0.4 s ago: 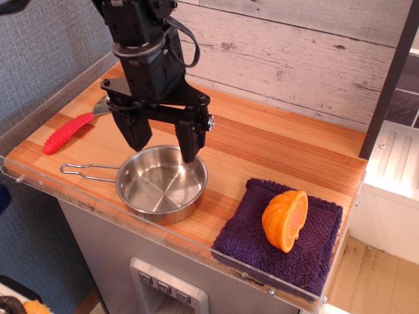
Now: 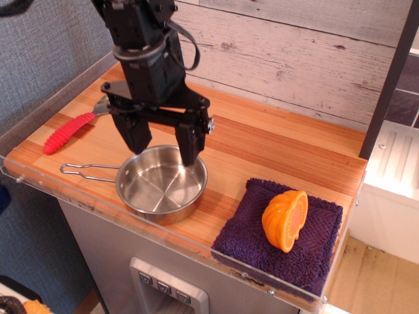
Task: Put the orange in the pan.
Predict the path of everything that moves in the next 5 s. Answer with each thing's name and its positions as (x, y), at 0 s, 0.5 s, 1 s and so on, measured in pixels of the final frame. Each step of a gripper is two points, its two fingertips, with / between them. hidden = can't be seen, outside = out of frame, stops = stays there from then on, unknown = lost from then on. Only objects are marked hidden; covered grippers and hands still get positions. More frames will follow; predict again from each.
orange toy fruit half: (285, 220) (285, 220) (285, 220) (283, 218) (279, 203) (184, 147) (157, 172) (143, 181) stops
black robot gripper: (137, 153)/(188, 165) (182, 175)/(232, 194) (226, 196)/(277, 223) (247, 214)/(294, 244) (255, 203)/(294, 226) (162, 151)/(200, 166) (125, 165)/(166, 178) (107, 160)/(154, 173) (78, 130)/(126, 142) (66, 114)/(108, 131) (64, 111)/(104, 128)

